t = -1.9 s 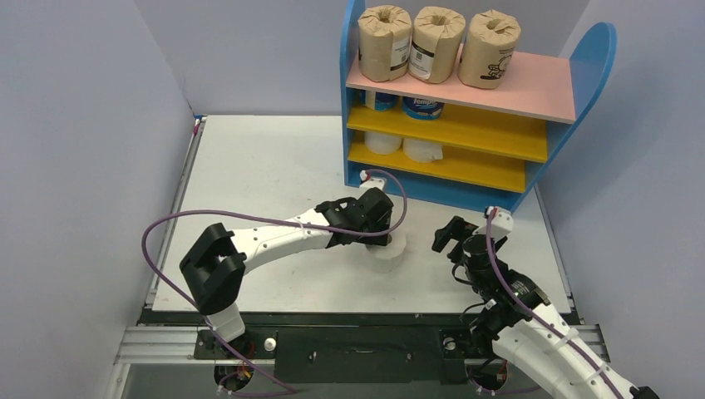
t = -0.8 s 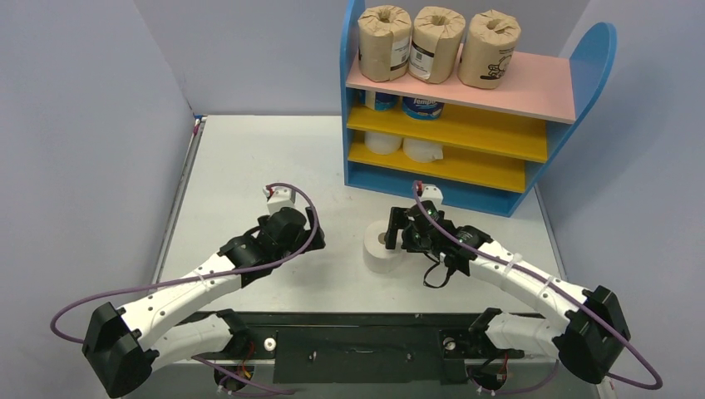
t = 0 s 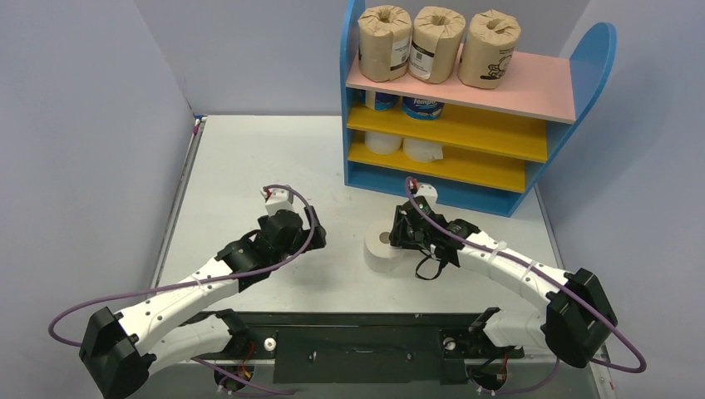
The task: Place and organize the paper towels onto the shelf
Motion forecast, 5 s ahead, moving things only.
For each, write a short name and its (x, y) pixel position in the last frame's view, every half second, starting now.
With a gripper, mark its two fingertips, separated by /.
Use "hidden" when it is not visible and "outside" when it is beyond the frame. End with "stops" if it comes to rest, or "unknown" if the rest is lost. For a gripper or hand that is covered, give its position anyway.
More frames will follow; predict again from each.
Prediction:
white paper roll: (384, 246) (425, 223) (468, 194) (467, 184) (466, 178) stops
robot's left gripper: (297, 235)/(325, 231) (309, 224)/(335, 220) (323, 207)/(349, 200) (343, 182)/(368, 179) (367, 179)/(388, 186) (401, 178)/(421, 197) (421, 180)/(441, 203) (433, 176)/(454, 199) (440, 172)/(460, 193) (448, 174)/(466, 192) (450, 174)/(467, 191)
robot's right gripper: (391, 237)/(401, 238) (431, 219)/(441, 222) (481, 191)/(490, 197) (481, 181)/(489, 188) (482, 173)/(489, 180) (481, 171)/(488, 178) (482, 170)/(489, 178) (481, 170)/(487, 177) (479, 170)/(485, 177) (480, 170)/(486, 177) (476, 156)/(488, 171)

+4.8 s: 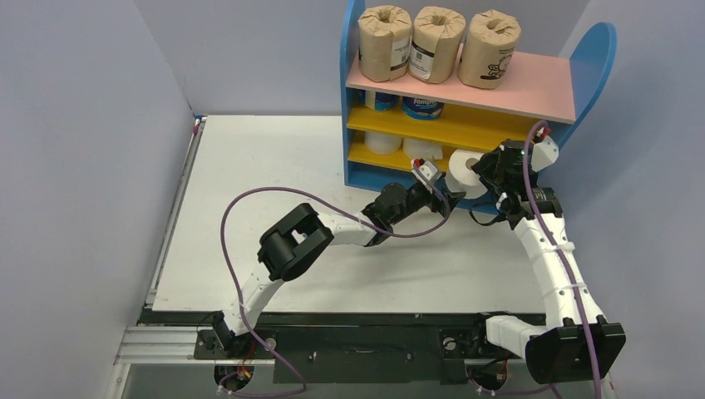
robot's left gripper: (450, 174)/(467, 192) (451, 173)/(467, 189) (454, 168)/(470, 185) (453, 168)/(470, 185) (451, 168)/(468, 186) (457, 155)/(475, 173) (458, 155)/(476, 172) (452, 148)/(471, 164) (446, 157)/(466, 174) (423, 165)/(443, 182) (355, 182)/(384, 190)
robot's right gripper: (477, 163)/(487, 175) (476, 154)/(488, 169) (483, 154)/(495, 169) (487, 163)/(500, 177) (489, 178)/(504, 191) (497, 179)/(512, 193) (498, 181)/(513, 194) (496, 191)/(510, 204) (494, 194)/(509, 208) (487, 191)/(505, 208) (475, 200)/(492, 213)

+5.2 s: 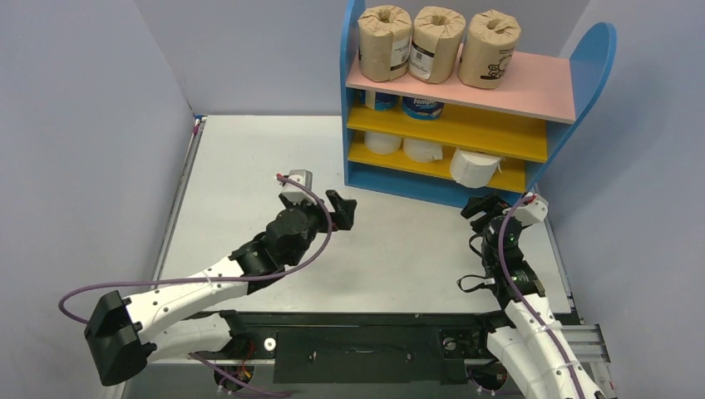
white paper roll: (475, 165) (475, 165) (474, 163) (474, 160) (474, 159) (474, 159) (472, 155) (471, 153) stops
robot's left gripper: (326, 199)/(356, 200) (313, 232)/(341, 230) (314, 235)/(341, 234) stops
robot's right gripper: (472, 198)/(488, 211) (472, 200)/(488, 212) (472, 188)/(488, 199) (473, 173)/(489, 183) (470, 168)/(485, 177) (481, 165)/(496, 176) (475, 162)/(491, 172) (469, 159)/(484, 167) (485, 155)/(500, 166) (478, 155)/(494, 166) (470, 154)/(485, 162)

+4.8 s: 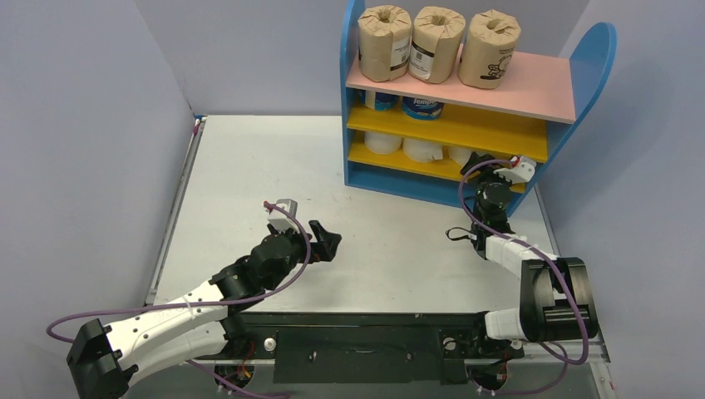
robot's right gripper: (474, 153)/(489, 163) (472, 153)/(487, 162) (483, 152)/(499, 162) (505, 161)/(514, 173) (506, 173)/(507, 176) (506, 172)/(506, 174) (509, 165)/(509, 166) (505, 151)/(505, 152) (493, 148)/(493, 149) (486, 146)/(486, 147) (482, 146)/(482, 147)

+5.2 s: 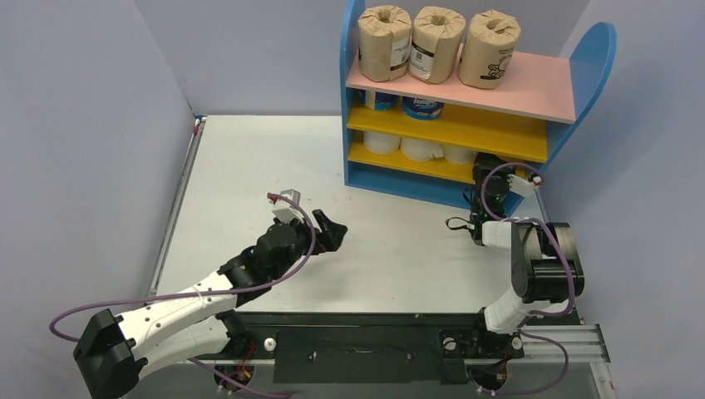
robot's left gripper: (321, 228)/(347, 226) (320, 227)/(345, 225) (320, 227)/(345, 225) (319, 228)/(344, 225) (318, 227)/(342, 225) (317, 229)/(342, 226) (317, 228)/(341, 226) (303, 231)/(330, 225) (273, 216)/(306, 210) (229, 207)/(261, 197) (214, 212)/(243, 198)
robot's right gripper: (483, 146)/(483, 147) (486, 152)/(486, 153) (475, 144)/(475, 145) (459, 118)/(459, 118) (455, 102)/(455, 103) (442, 98)/(442, 99) (452, 112)/(453, 117) (450, 143)/(464, 153) (468, 189)/(494, 203) (486, 213)/(513, 229) (492, 207)/(518, 224)

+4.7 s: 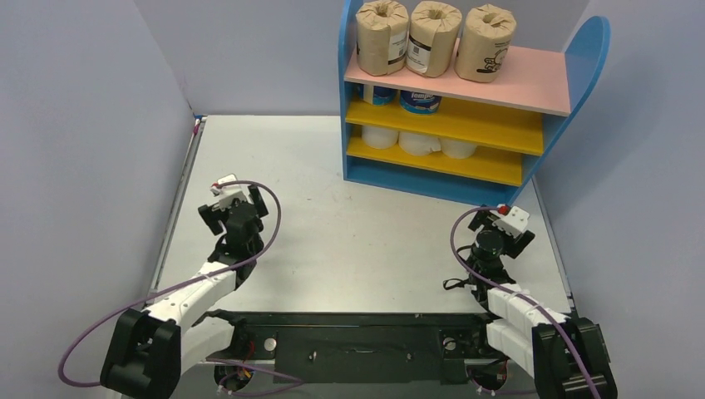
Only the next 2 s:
robot's left gripper: (218, 207)/(249, 195) (219, 206)/(249, 197) (231, 205)/(261, 201) stops
robot's right gripper: (489, 213)/(515, 229) (487, 198)/(513, 212) (484, 198)/(511, 211) (474, 192)/(502, 201) (472, 193)/(501, 202)

